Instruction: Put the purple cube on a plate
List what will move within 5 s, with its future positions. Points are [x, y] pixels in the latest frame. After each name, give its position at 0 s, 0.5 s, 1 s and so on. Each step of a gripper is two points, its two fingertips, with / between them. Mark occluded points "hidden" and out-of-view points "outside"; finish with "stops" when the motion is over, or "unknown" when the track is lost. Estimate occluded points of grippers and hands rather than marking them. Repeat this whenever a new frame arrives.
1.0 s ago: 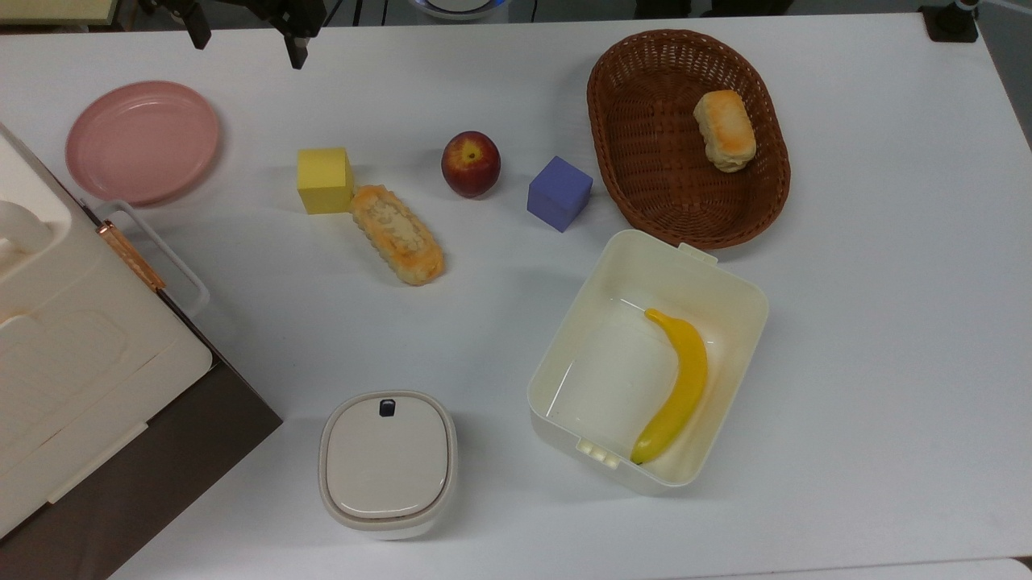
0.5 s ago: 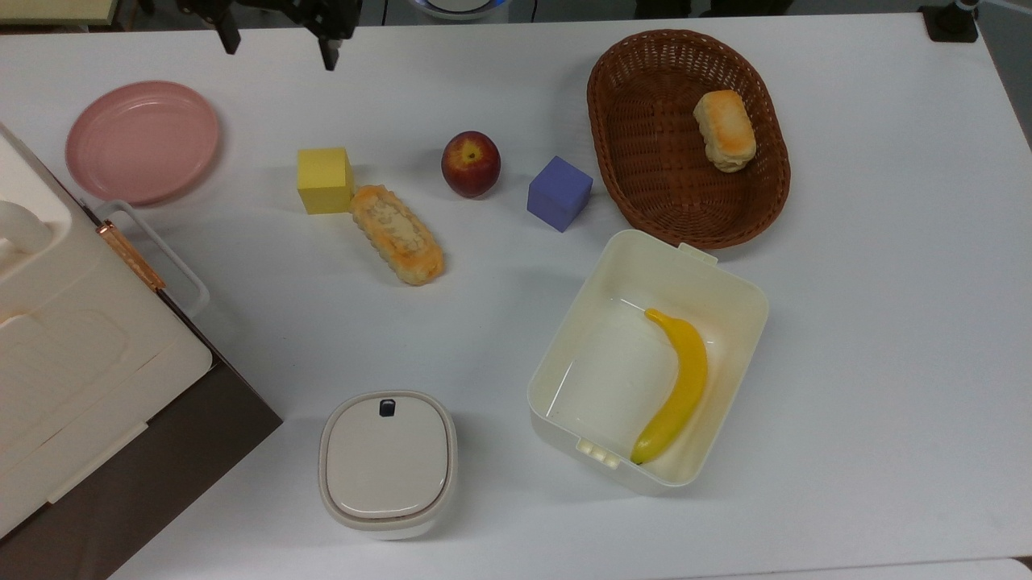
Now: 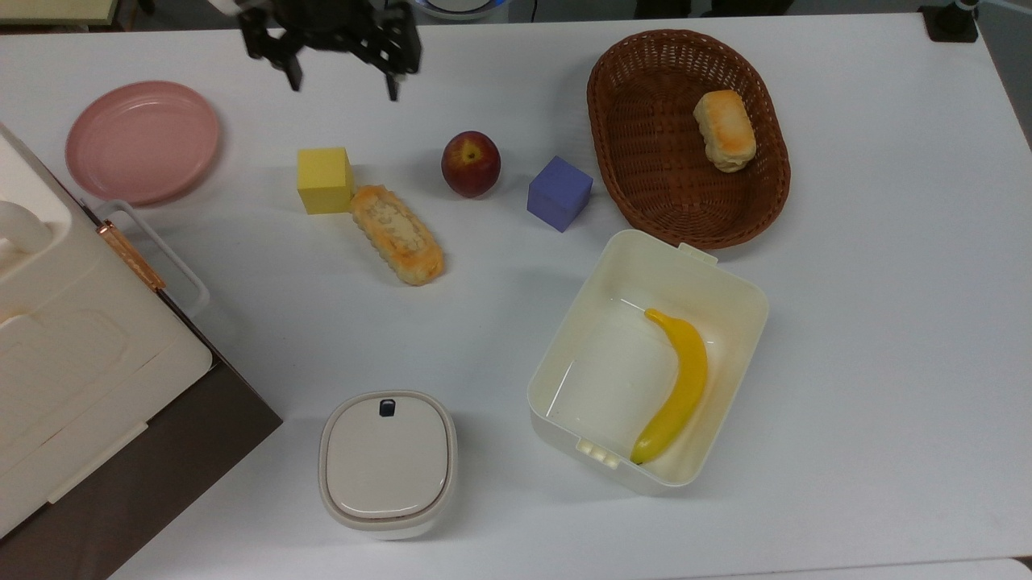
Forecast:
purple cube: [560, 193] [560, 193] [560, 193] [560, 193] [561, 193] [567, 193] [572, 192] [578, 192] [575, 191] [562, 190] [528, 178]
gripper: [305, 83]/[392, 92] [390, 119]/[473, 119] [448, 133]/[524, 145] [470, 155]/[532, 192] [495, 173]/[549, 212] [526, 182]/[581, 218] [542, 196]/[598, 230] [553, 200]/[615, 223] [540, 186]/[604, 199] [535, 181]/[589, 190] [510, 166]/[551, 175]

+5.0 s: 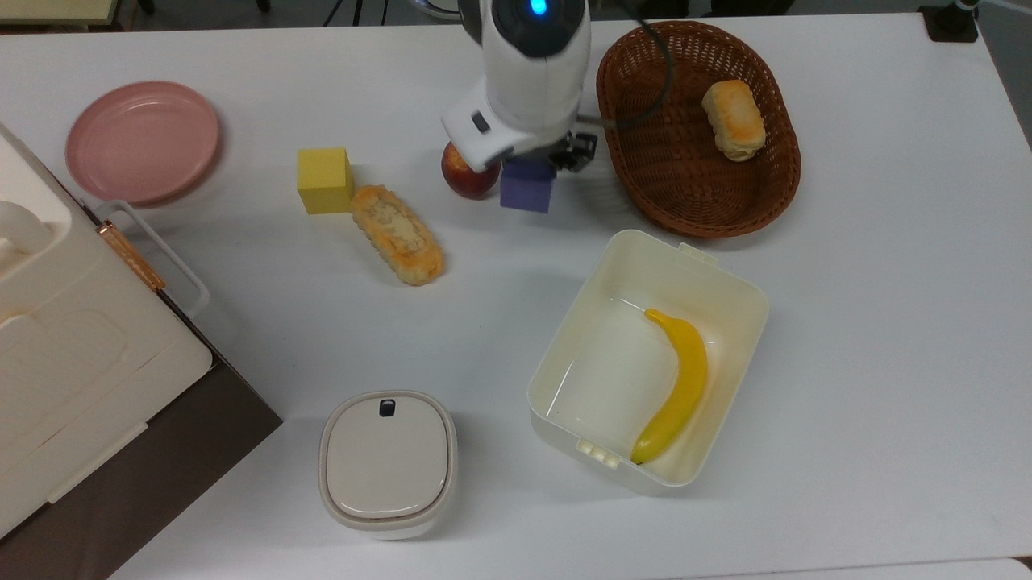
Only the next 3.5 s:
purple cube: [527, 177] [406, 142] [221, 96] [153, 91] [147, 103] [151, 114] stops
gripper: [509, 165]/[550, 174] [376, 126]/[421, 133] [195, 85]/[238, 88] [130, 79]/[171, 84] [97, 80]/[153, 88] [82, 78]/[153, 93] [187, 119]/[264, 135] [335, 76]/[420, 80]

